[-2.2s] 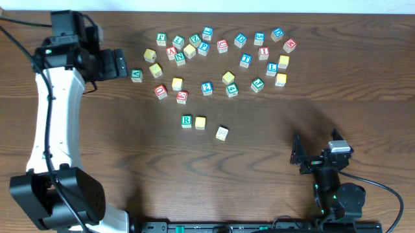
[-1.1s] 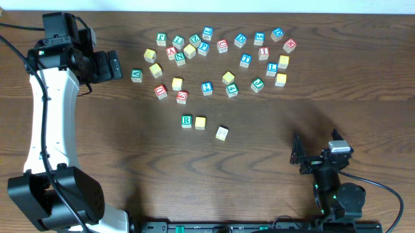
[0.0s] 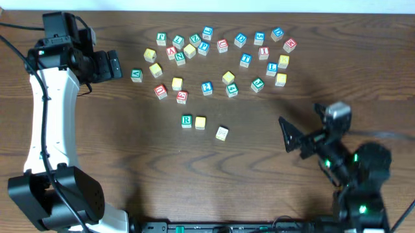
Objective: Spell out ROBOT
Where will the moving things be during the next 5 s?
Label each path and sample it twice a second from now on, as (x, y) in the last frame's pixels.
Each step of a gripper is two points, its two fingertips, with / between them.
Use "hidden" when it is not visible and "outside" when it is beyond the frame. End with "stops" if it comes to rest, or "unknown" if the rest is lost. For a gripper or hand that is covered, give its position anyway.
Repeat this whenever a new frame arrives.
robot's right gripper: (284, 118)/(314, 105) (250, 98)/(275, 88) (223, 96)/(244, 87) (214, 120)/(234, 122) (215, 125)/(232, 128) (217, 129)/(227, 130) (219, 128)/(224, 129) (233, 107)/(238, 108) (236, 103)/(241, 104) (234, 110)/(249, 110) (238, 105)/(238, 105)

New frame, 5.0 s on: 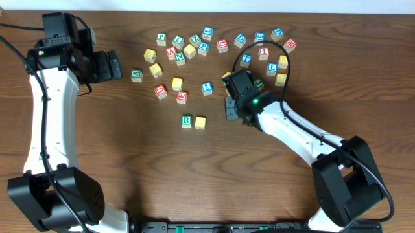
robot's right gripper: (238, 105)/(238, 105) (237, 112)/(237, 112) (241, 110)/(241, 110) (244, 109)/(244, 109) (248, 107)/(248, 107) (247, 110)/(247, 110) (250, 116)/(250, 116) (249, 108)/(249, 108) (247, 108)/(247, 108) (247, 109)/(247, 109) (252, 121)/(252, 121)

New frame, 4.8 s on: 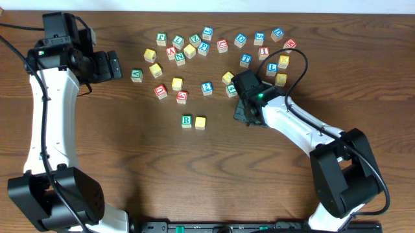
green letter B block: hidden (241, 109) (241, 109) (241, 111) (241, 112) (241, 115) (242, 117) (242, 117) (242, 117) (242, 117) (246, 117)
robot's right gripper: (250, 115)/(250, 115) (250, 123)/(250, 123) (238, 96)/(238, 96) (247, 94)/(247, 94) (244, 99)/(244, 99) (235, 104)/(235, 104) (243, 103)/(243, 103) (244, 111)/(244, 111) (242, 114)/(242, 114) (243, 115)/(243, 115) (249, 114)/(249, 114)

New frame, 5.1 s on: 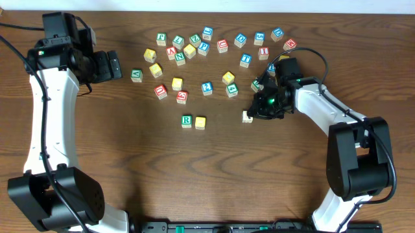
green letter B block: (247, 116) (247, 116) (247, 116) (247, 116) (247, 116) (247, 116) (249, 117) (250, 119) (246, 120) hidden (233, 117)
robot's right gripper: (249, 114)/(249, 114) (248, 112)/(248, 112) (255, 105)/(255, 105) (255, 113)/(255, 113) (254, 113)/(254, 113) (251, 113)/(251, 113) (261, 118)/(261, 118) (262, 117)/(262, 117) (244, 124)/(244, 124) (233, 126)/(233, 126) (251, 108)/(252, 108)

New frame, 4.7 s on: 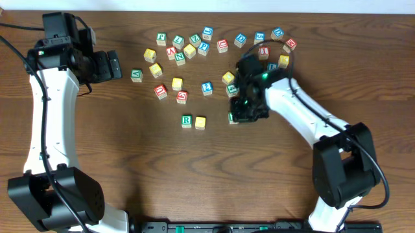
green letter B block: (233, 117) (233, 117) (233, 117) (231, 119) (223, 122) (220, 122) (219, 123) (217, 126) (217, 126) (211, 126) (210, 125)
robot's right gripper: (239, 118)/(239, 118) (251, 110)/(252, 110) (239, 111)/(239, 111) (235, 116)/(235, 116) (228, 128)/(228, 128) (234, 117)/(235, 117) (223, 111)/(224, 111) (215, 116)/(216, 116) (228, 122)/(230, 121) (217, 123)/(219, 123) (221, 120)/(222, 120)

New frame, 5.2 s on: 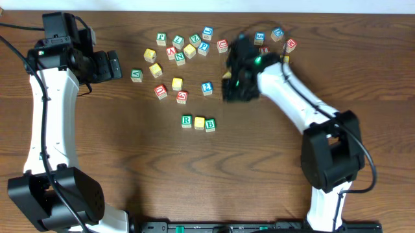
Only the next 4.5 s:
yellow letter O block: (228, 78) (228, 78) (228, 78) (228, 78) hidden hidden (227, 95) (222, 118) (223, 121) (224, 122)
robot's right gripper: (225, 93)/(233, 93) (221, 58)/(236, 58) (218, 69)/(232, 64) (219, 72)/(231, 64) (224, 74)/(229, 71) (227, 71)/(232, 69) (220, 95)/(226, 94) (218, 113)/(224, 112) (217, 116)/(226, 115) (214, 112)/(230, 110)

